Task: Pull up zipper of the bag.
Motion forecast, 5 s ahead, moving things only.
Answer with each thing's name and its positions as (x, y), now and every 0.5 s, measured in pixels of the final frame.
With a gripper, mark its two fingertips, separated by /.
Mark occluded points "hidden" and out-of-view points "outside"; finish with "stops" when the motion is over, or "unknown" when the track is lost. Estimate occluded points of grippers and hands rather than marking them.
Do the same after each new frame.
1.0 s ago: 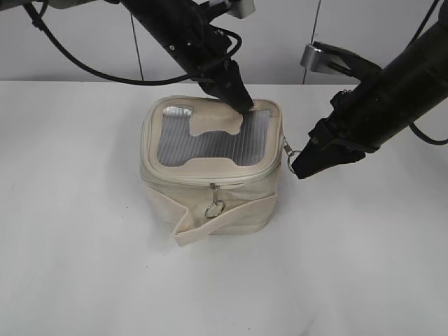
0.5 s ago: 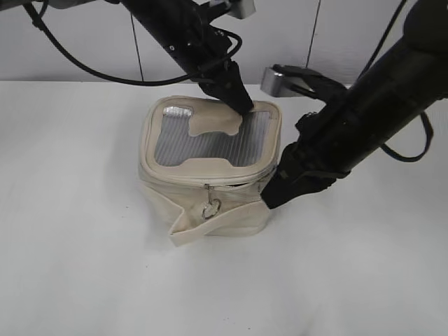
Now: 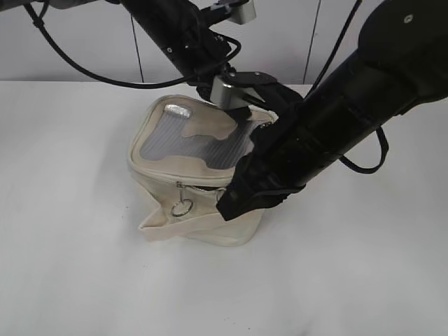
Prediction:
cream bag with mesh lid: (202, 170) (208, 166) (216, 159) (216, 159) (216, 160) (218, 159) (221, 158) stops
metal ring zipper pull: (221, 200) (251, 189) (251, 180) (230, 182) (223, 185) (232, 185) (241, 184) (246, 184) stops
robot's left gripper: (244, 116)/(245, 117) (247, 107)/(248, 108) (250, 97)/(251, 98) (251, 97)/(253, 98) (251, 98)/(253, 99) (248, 68)/(256, 71) (203, 76)/(214, 81) (153, 15)/(169, 19) (20, 28)/(41, 34) outside outside
robot's right gripper: (222, 213)/(223, 213) (257, 200)/(258, 200) (258, 190)/(258, 190) (232, 188)/(232, 188) (221, 195)/(222, 195) (220, 184)/(255, 168) (313, 158)/(355, 151) (422, 147)/outside outside outside outside

